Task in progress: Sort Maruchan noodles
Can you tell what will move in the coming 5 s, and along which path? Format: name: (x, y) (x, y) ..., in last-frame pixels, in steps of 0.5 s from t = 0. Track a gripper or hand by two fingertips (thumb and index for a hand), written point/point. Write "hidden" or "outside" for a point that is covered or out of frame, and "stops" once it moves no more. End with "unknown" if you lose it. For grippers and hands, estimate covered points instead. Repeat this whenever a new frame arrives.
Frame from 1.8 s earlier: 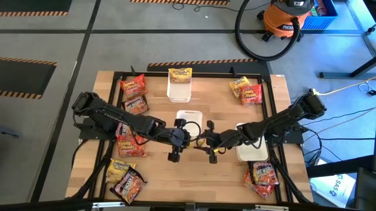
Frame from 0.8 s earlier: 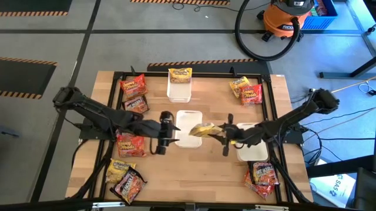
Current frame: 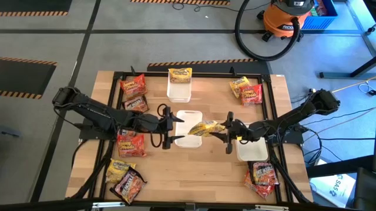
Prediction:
yellow noodle packet: (206, 128) (206, 127) (200, 127) (195, 127) (195, 126) (193, 122) (187, 100) (185, 77) (183, 76) stops
robot's left gripper: (184, 122)/(185, 136) (186, 122)/(186, 139) (194, 119)/(193, 136) (194, 121)/(193, 134) (194, 125)/(193, 132) (192, 123)/(192, 129) (185, 101)/(186, 107) (183, 73)/(184, 78) (179, 73)/(179, 78) (179, 77)/(179, 81) (178, 78)/(178, 82)
robot's right gripper: (209, 132)/(210, 128) (210, 131)/(210, 126) (203, 131)/(203, 127) (196, 132)/(197, 127) (196, 132)/(197, 126) (199, 133)/(201, 120) (208, 118)/(213, 106) (209, 94)/(215, 84) (208, 91)/(213, 82) (206, 97)/(210, 87) (206, 97)/(210, 87)

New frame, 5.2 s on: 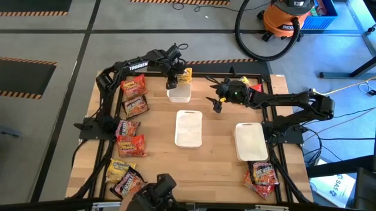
human hand: (148, 197)/(147, 185) (148, 197)/(149, 184) (150, 196)/(152, 182) (152, 194)/(153, 181) (157, 189)/(154, 181) (159, 187)/(154, 181) (160, 186)/(155, 181) outside outside outside outside
robot's left gripper: (177, 79)/(177, 83) (178, 81)/(178, 86) (178, 79)/(178, 84) (178, 75)/(179, 81) (178, 74)/(179, 81) (179, 75)/(181, 82) (180, 68)/(182, 77) (179, 68)/(181, 77) (166, 88)/(169, 98) (154, 117)/(155, 126) (127, 145)/(132, 153)
robot's right gripper: (206, 97)/(210, 87) (206, 98)/(210, 88) (206, 99)/(209, 89) (205, 99)/(209, 89) (205, 99)/(209, 89) (205, 101)/(208, 91) (205, 100)/(208, 91) (205, 100)/(208, 90) (204, 105)/(206, 95) (201, 120)/(201, 109) (202, 133)/(201, 122)

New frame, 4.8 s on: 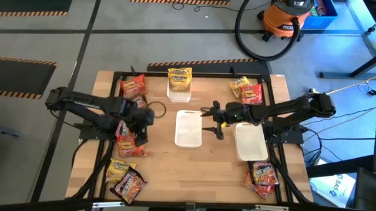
yellow noodle packet: (120, 172) (120, 172) (120, 172) (120, 172) (120, 172) (120, 173) (119, 173) (125, 168) (136, 161) (150, 147) (151, 146)
red noodle packet: (131, 146) (131, 146) (131, 146) (131, 146) (132, 146) (133, 146) (133, 146) (141, 145) (143, 145) (144, 138) (143, 138)
robot's left gripper: (141, 135)/(144, 143) (117, 150)/(122, 158) (118, 153)/(122, 161) (117, 154)/(121, 163) (118, 156)/(122, 163) (116, 160)/(120, 167) (120, 162)/(120, 164) (130, 160)/(130, 160) (140, 151)/(140, 151) (149, 140)/(149, 140) (147, 141)/(148, 145)
robot's right gripper: (202, 129)/(201, 118) (202, 135)/(202, 124) stops

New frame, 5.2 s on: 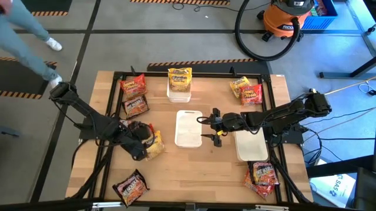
yellow noodle packet: (151, 146) (152, 148) (153, 148) (153, 149) (157, 154) (159, 155) (161, 154) (163, 152) (164, 153) (166, 155) (169, 155)
red noodle packet: (143, 138) (143, 140) (143, 141) (143, 141) (149, 145) stops
robot's left gripper: (148, 139)/(150, 145) (144, 131)/(148, 139) (148, 137)/(151, 144) (150, 138)/(153, 145) (156, 144)/(157, 150) (157, 146)/(157, 146) (163, 145)/(163, 145) (165, 147)/(165, 147) (166, 150)/(166, 150) (167, 153)/(167, 153) (170, 153)/(170, 153)
robot's right gripper: (201, 135)/(201, 123) (201, 135)/(201, 123) (201, 135)/(201, 123) (201, 135)/(201, 123) (201, 135)/(201, 123) (201, 135)/(201, 123) (199, 137)/(199, 126) (197, 142)/(196, 131) (192, 146)/(191, 135) (182, 152)/(181, 140) (181, 155)/(179, 143)

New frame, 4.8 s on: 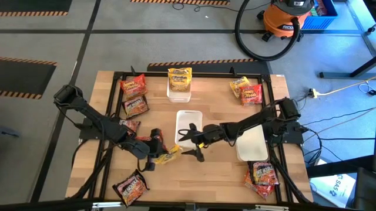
yellow noodle packet: (168, 155) (170, 154) (174, 152) (176, 148) (177, 144) (177, 143) (178, 142) (180, 141) (182, 139) (180, 119) (179, 99)
robot's left gripper: (169, 153)/(169, 153) (172, 153)/(172, 153) (175, 151)/(175, 151) (177, 143)/(177, 146) (178, 131)/(179, 142) (179, 135)/(179, 146) (178, 140)/(179, 150) (178, 139)/(179, 149) (178, 141)/(178, 146) (173, 130)/(174, 135) (173, 107)/(173, 112)
robot's right gripper: (181, 154)/(179, 142) (179, 157)/(177, 146) (179, 157)/(176, 147) (179, 152)/(178, 147) (181, 146)/(180, 141) (181, 145)/(181, 140) (181, 145)/(180, 140) (181, 145)/(180, 140) (180, 146)/(180, 140) (192, 143)/(191, 131) (207, 123)/(207, 111)

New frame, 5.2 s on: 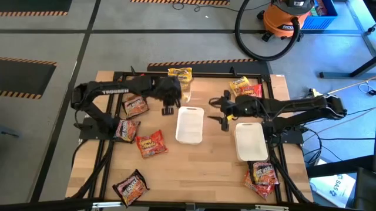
yellow noodle packet: (178, 91) (179, 87) (180, 82) (180, 83) stops
human hand: outside outside (156, 200)/(154, 191) (157, 200)/(155, 191) (157, 199)/(156, 191) (158, 198)/(159, 190) (160, 196)/(158, 190) (160, 202)/(158, 194) (156, 209)/(155, 203) outside outside
robot's left gripper: (175, 96)/(175, 100) (181, 78)/(181, 82) (180, 82)/(180, 85) (178, 85)/(178, 89) (177, 88)/(176, 91) (178, 87)/(178, 91) (179, 84)/(178, 90) (180, 80)/(180, 86) (184, 77)/(184, 84) (176, 80)/(177, 87) (176, 91)/(177, 99)
robot's right gripper: (208, 116)/(209, 105) (209, 103)/(211, 92) (209, 103)/(211, 92) (209, 103)/(211, 92) (209, 103)/(211, 92) (209, 103)/(211, 92) (209, 103)/(210, 93) (208, 104)/(209, 94) (209, 101)/(212, 91) stops

